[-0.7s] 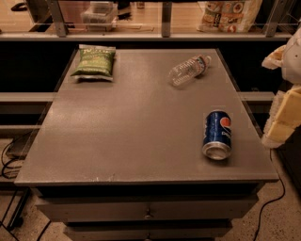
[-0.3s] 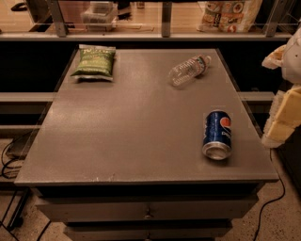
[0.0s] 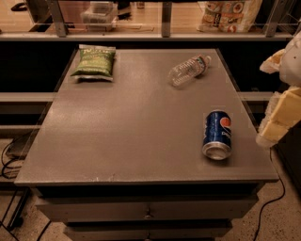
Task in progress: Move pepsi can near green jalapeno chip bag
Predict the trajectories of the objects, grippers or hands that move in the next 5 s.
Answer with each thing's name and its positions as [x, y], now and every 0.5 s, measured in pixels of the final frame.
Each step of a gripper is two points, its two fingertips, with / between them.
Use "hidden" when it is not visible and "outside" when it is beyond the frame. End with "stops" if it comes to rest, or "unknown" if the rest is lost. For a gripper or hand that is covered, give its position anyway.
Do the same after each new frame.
blue pepsi can: [217, 135] [217, 135] [217, 135] [217, 135] [217, 135] [217, 135] [217, 133] [214, 129] [203, 116] [192, 103] [191, 103]
robot gripper: [262, 143]/[261, 69] [246, 149]/[247, 87] [233, 154]/[233, 94] [222, 158]/[220, 97] [218, 160]/[216, 99] [217, 160]/[216, 100] [214, 157]/[214, 105] [211, 152]/[211, 108] [201, 138]/[199, 94] [192, 126]/[189, 80] [191, 125]/[189, 80]

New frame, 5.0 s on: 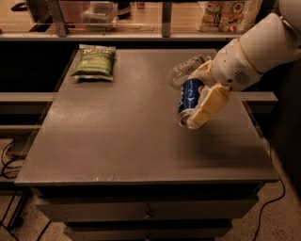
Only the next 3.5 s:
blue pepsi can: [191, 103] [170, 95] [150, 88] [148, 87] [142, 85] [135, 82] [128, 80] [122, 77]
robot gripper: [191, 125]/[189, 80] [167, 113]/[170, 75] [143, 101]/[151, 70] [142, 101]/[150, 70] [136, 97]/[145, 69] [128, 92]/[139, 68] [120, 89]/[133, 67] [112, 87]/[127, 65]

